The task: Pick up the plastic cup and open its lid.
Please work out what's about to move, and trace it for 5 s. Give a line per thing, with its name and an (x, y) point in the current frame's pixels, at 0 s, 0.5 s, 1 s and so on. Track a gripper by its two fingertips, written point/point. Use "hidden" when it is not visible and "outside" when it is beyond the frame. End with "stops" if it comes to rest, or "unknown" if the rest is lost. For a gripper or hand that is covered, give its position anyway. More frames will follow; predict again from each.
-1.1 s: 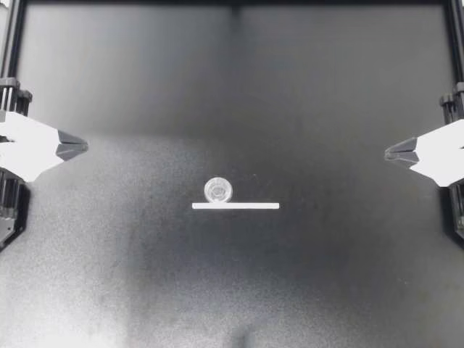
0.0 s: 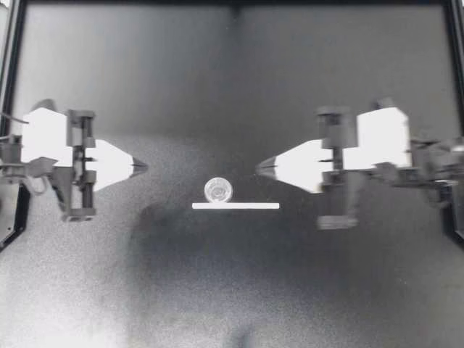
clear plastic cup: (218, 190) (218, 190) (218, 190) (218, 190) (214, 190) (212, 190) (213, 190) (213, 191) (220, 177) (231, 158) (231, 156)
clear round plastic lid: (218, 190) (218, 190) (218, 190) (218, 190) (217, 190) (219, 189) (220, 189) (220, 190) (225, 176) (234, 156) (234, 154)
robot's left gripper: (143, 168)/(143, 168) (159, 160)/(162, 196) (191, 172)/(192, 205) (204, 173)/(206, 206) (213, 175)/(214, 207) (213, 176)/(214, 208) (213, 176)/(215, 208) (214, 184)/(215, 201) (224, 177)/(224, 195) (233, 151)/(234, 171) (233, 150)/(234, 169)
robot's right gripper: (267, 169)/(267, 169) (233, 179)/(233, 179) (230, 186)/(230, 186) (226, 186)/(226, 186) (229, 188)/(229, 188) (234, 189)/(234, 189) (224, 188)/(224, 188) (224, 189)/(224, 189) (242, 169)/(242, 169) (283, 163)/(283, 163) (272, 190)/(270, 154)

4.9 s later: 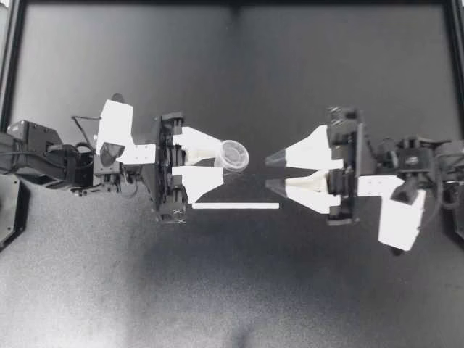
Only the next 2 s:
clear plastic cup: (231, 157) (231, 155) (230, 156) (225, 161) (219, 164)
clear round plastic lid: (234, 154) (233, 153) (232, 153) (231, 157) (248, 172)
robot's left gripper: (233, 150)/(234, 170) (233, 149)/(234, 168) (232, 150)/(233, 169) (228, 158)/(229, 177) (218, 157)/(219, 178)
robot's right gripper: (276, 189)/(275, 152) (260, 177)/(259, 150) (251, 167)/(251, 139) (267, 145)/(276, 112) (264, 179)/(267, 138)

